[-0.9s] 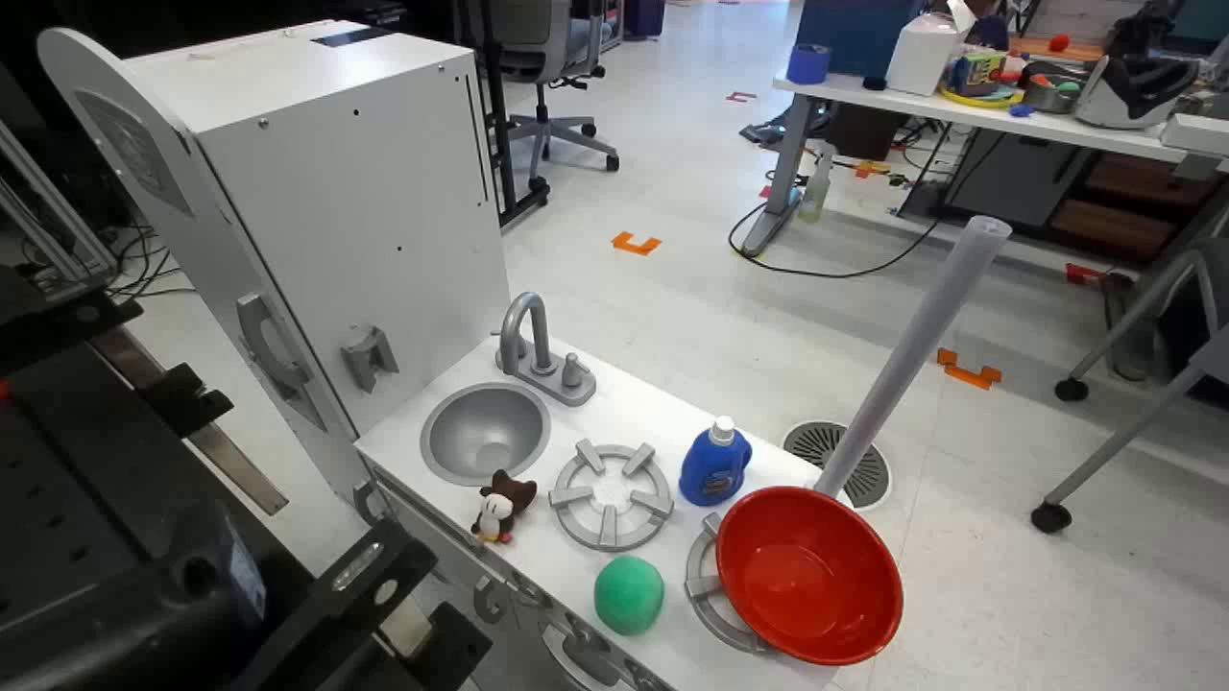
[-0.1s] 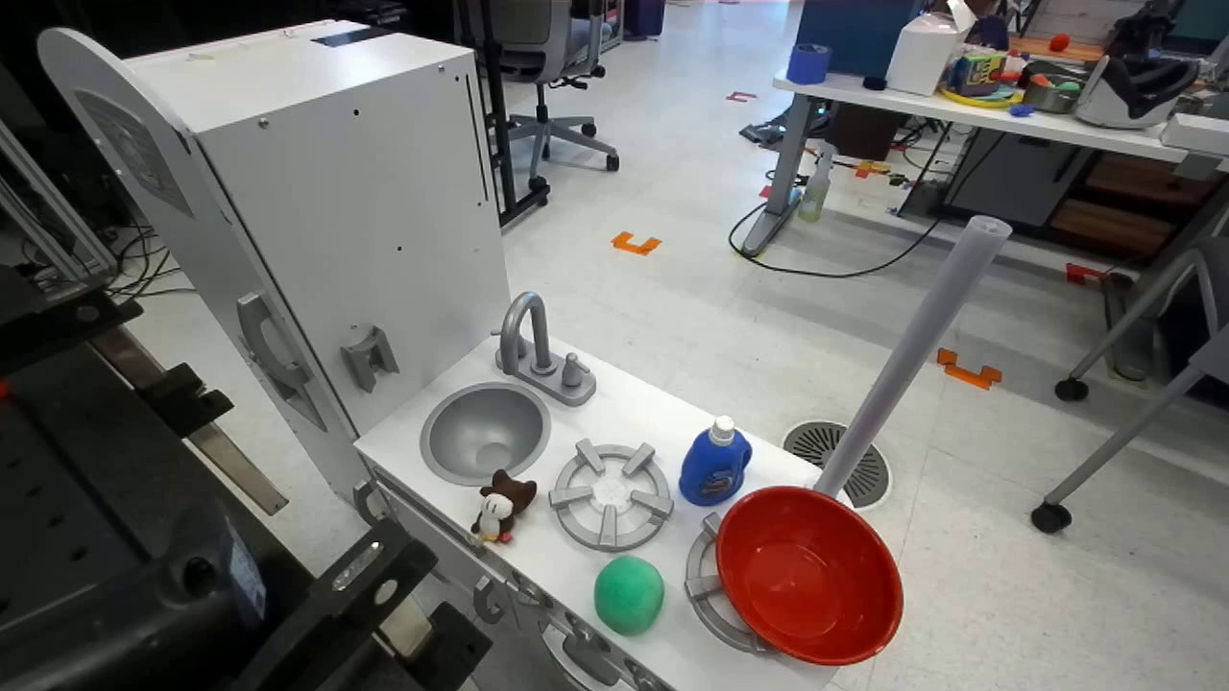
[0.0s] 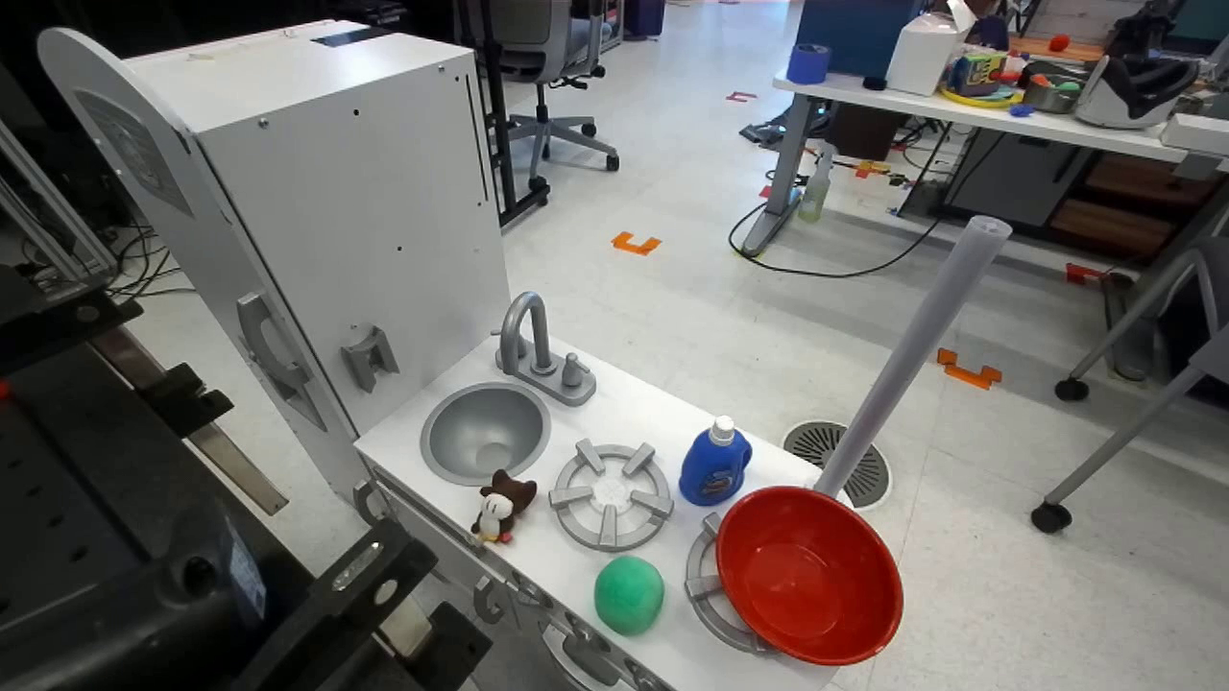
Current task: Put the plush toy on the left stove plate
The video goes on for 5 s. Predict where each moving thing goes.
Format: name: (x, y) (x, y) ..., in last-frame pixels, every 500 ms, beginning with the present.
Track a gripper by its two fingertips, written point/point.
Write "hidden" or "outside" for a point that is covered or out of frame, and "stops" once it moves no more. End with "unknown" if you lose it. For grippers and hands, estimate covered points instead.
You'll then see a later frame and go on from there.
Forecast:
brown and white plush toy: (501, 507) (501, 507) (501, 507) (501, 507) (501, 507) (501, 507) (500, 508) (495, 517) (513, 468) (566, 428) (607, 456)
gripper: outside (353, 70)/(321, 54) (543, 301)/(508, 265) (556, 423)/(525, 380) (506, 458)/(476, 414) (515, 498)/(482, 455) (540, 506)/(511, 468) (527, 511)/(520, 497) (524, 479)/(523, 476) (598, 413)/(597, 411) (637, 445)/(636, 442)

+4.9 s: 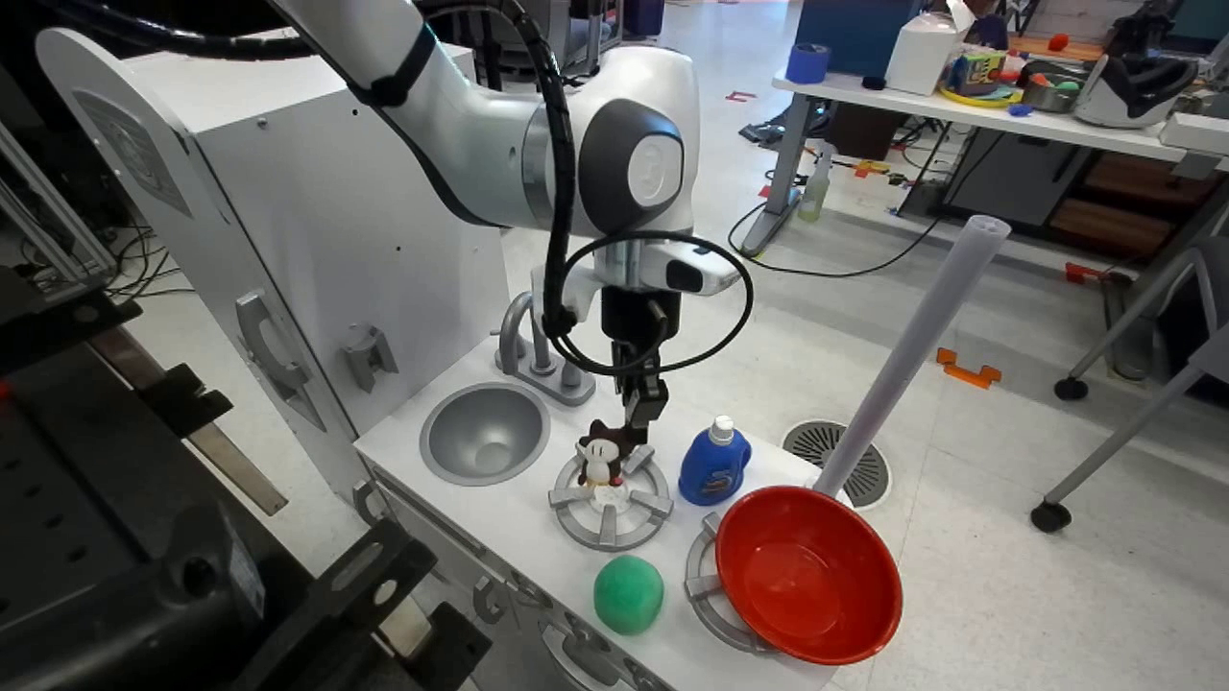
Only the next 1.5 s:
brown and white plush toy: (607, 453) (610, 476) (610, 487) (609, 493)
gripper: (637, 442)/(636, 439) (644, 463)/(644, 461) (638, 475)/(636, 450) (577, 459)/(577, 420)

